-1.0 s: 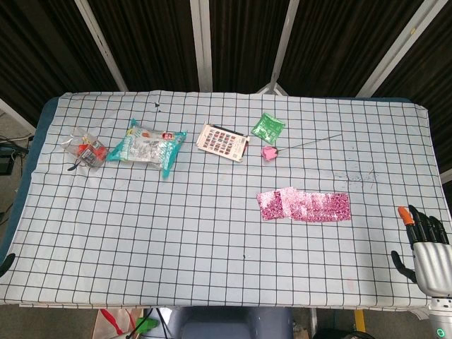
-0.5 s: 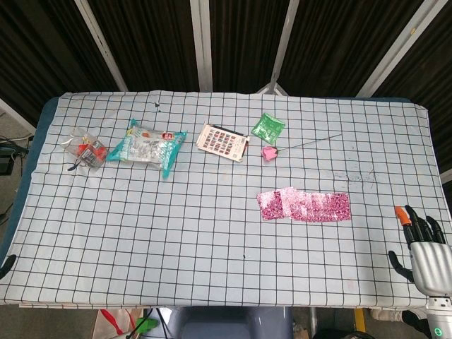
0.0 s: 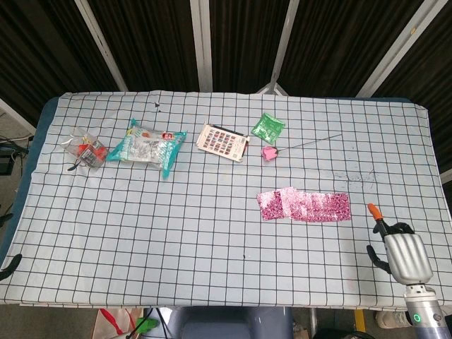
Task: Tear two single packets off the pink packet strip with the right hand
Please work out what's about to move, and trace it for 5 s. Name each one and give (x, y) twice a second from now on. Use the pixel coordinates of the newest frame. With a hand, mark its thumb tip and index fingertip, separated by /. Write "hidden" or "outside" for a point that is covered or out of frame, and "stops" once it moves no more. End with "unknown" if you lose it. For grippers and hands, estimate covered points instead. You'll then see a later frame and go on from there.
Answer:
pink patterned card-like packet: (268, 206) (268, 206) (268, 206) (268, 206) (268, 206) (268, 206) (262, 208) (251, 212) (238, 216) stops
right robot hand: (369, 247)/(371, 206) (334, 225)/(321, 196) (295, 227)/(282, 204) (284, 227)/(271, 205) (287, 226)/(274, 204) (286, 227)/(273, 206) (278, 230)/(265, 208) (267, 233)/(253, 212) (254, 237)/(241, 216) (270, 222)/(259, 197) (286, 227)/(275, 204)
left robot hand: (20, 256)/(11, 215) (18, 255)/(9, 214) (16, 254)/(1, 213) (15, 254)/(0, 213) (13, 254)/(0, 213) stops

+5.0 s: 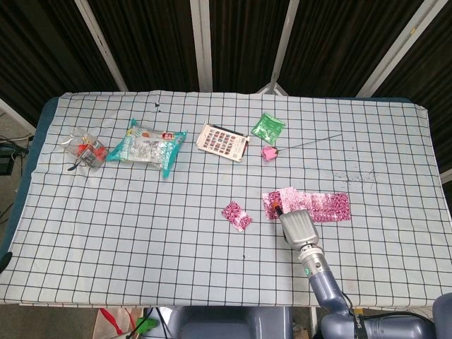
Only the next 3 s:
pink patterned card-like packet: (273, 205) (273, 204) (272, 215) (275, 230) (278, 243) stops
right robot hand: (286, 227)/(275, 204) (286, 229)/(274, 206) (285, 240)/(273, 218) (290, 255)/(275, 232) (298, 262)/(283, 238) (318, 236)/(310, 204) (368, 241)/(364, 204)

